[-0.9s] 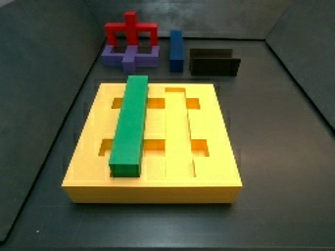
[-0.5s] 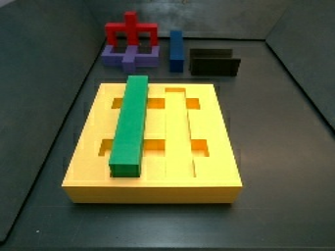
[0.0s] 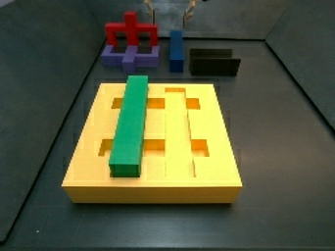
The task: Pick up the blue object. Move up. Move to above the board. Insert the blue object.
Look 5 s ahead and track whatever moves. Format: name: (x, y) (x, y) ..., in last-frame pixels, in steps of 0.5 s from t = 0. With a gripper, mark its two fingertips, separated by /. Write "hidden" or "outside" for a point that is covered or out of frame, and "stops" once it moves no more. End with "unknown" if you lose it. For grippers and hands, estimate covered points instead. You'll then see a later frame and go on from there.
blue rectangular bar: (176, 51) (176, 51) (176, 51) (176, 51) (176, 51) (175, 50) (174, 49) (174, 49) (173, 45) hidden hidden
robot gripper: (153, 25)/(184, 27) (153, 38)/(184, 41) (157, 43)/(187, 46) (161, 47)/(190, 49) (160, 48)/(190, 50) (165, 46)/(185, 48) (167, 45)/(183, 46) (167, 45)/(182, 46) (166, 40)/(182, 41) outside outside

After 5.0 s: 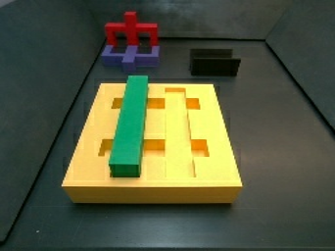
blue rectangular bar: hidden hidden hidden hidden hidden (187, 41) (181, 88) (178, 118) (179, 121) (179, 124) (180, 127)
robot gripper: outside outside outside outside outside (167, 36)/(204, 38) (165, 80)/(196, 83) (163, 111)/(192, 113) (164, 113)/(192, 115) (164, 116)/(193, 118) (165, 119)/(193, 121)

